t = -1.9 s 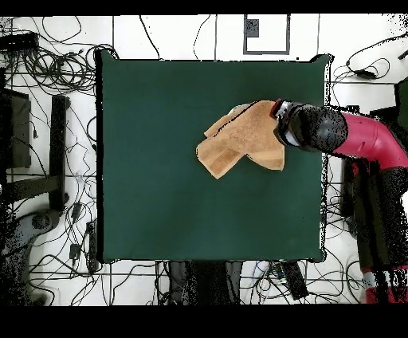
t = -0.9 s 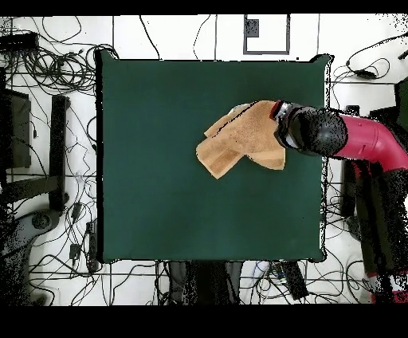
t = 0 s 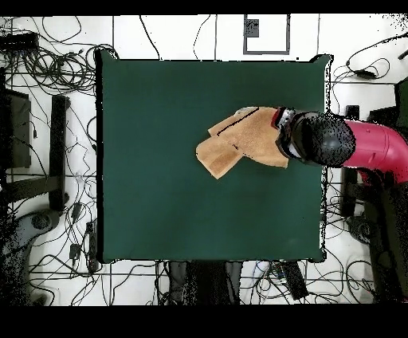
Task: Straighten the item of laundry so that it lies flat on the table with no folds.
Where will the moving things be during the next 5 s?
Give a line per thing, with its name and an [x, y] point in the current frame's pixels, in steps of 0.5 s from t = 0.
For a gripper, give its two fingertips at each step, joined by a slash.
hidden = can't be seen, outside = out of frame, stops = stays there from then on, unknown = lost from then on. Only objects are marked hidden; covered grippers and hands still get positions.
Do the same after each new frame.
orange towel: [249, 140] [250, 140] [249, 140] [246, 136] [246, 131] [255, 131] [267, 136] [274, 133] [260, 128] [241, 125] [231, 124]
gripper: [287, 117]/[287, 117] [289, 121]/[289, 121] [284, 117]/[284, 117] [281, 113]/[281, 113] [280, 105]/[280, 105] [283, 116]/[283, 116] [299, 129]/[299, 129] [310, 126]/[310, 126] [292, 119]/[292, 119] [267, 110]/[267, 110] [257, 109]/[257, 109]

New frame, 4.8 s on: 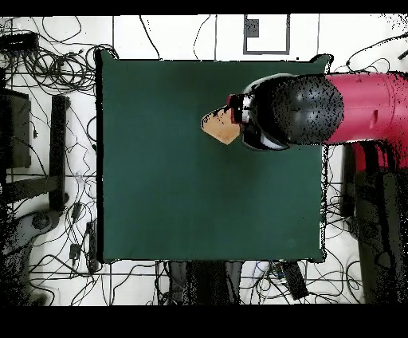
orange towel: [231, 124] [230, 124] [230, 125] [226, 125] [215, 127] [209, 130] [206, 132] [203, 134] [198, 135] [192, 137] [187, 141]
gripper: [257, 110]/[257, 110] [263, 112]/[263, 112] [253, 113]/[253, 113] [229, 116]/[229, 116] [220, 121]/[220, 121] [218, 125]/[218, 125] [215, 132]/[215, 132] [204, 134]/[204, 134] [190, 129]/[190, 129] [173, 130]/[173, 130] [160, 128]/[160, 128]

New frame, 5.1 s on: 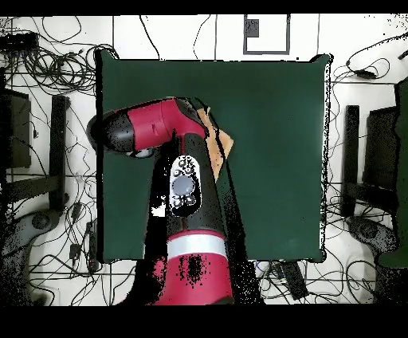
orange towel: [186, 142] [183, 143] [181, 143] [180, 143] [179, 142] [179, 142] [178, 137] [175, 130] [171, 128] stops
gripper: [168, 129]/[168, 129] [158, 126]/[158, 126] [151, 125]/[151, 125] [151, 127]/[151, 127] [152, 123]/[152, 123] [148, 122]/[148, 122] [141, 119]/[141, 119] [141, 101]/[141, 101] [140, 96]/[145, 99] [136, 92]/[148, 99] [143, 92]/[156, 99]

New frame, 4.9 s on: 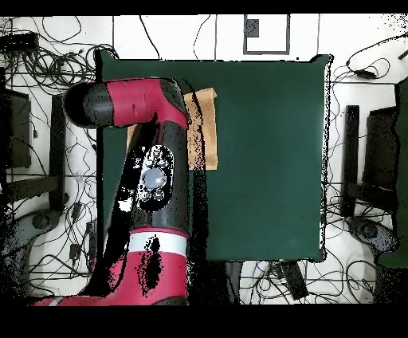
gripper: [146, 89]/[159, 97] [197, 66]/[208, 78] [244, 60]/[255, 73] [245, 61]/[257, 74] [243, 61]/[255, 74] [235, 73]/[247, 85] [232, 85]/[243, 97] [231, 89]/[242, 100] [231, 84]/[242, 96] [227, 83]/[238, 94] [220, 86]/[231, 97]

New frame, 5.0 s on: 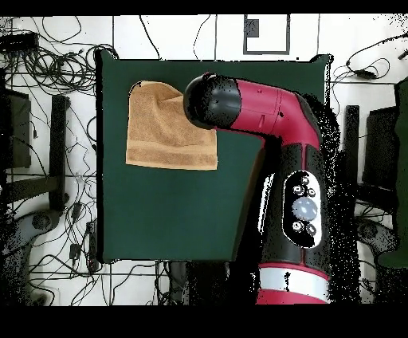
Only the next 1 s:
gripper: [221, 85]/[232, 96] [219, 91]/[229, 102] [217, 100]/[227, 110]

